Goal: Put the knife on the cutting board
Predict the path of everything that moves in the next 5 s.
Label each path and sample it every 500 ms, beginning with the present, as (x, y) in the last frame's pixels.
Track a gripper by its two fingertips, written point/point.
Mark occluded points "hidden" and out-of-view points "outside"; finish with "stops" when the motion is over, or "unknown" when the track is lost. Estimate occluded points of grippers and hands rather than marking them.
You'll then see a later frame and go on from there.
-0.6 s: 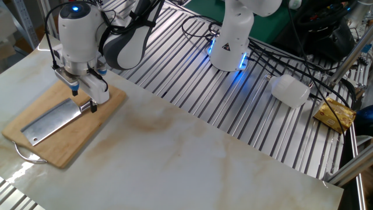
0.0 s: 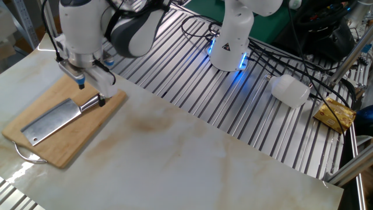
gripper: (85, 90)/(102, 105) (98, 85)/(116, 100) (111, 82)/(130, 98) (111, 82)/(130, 98) (111, 82)/(130, 98) (128, 87)/(128, 87) (129, 87)/(129, 87) (140, 90)/(140, 90) (157, 91)/(157, 91) stops

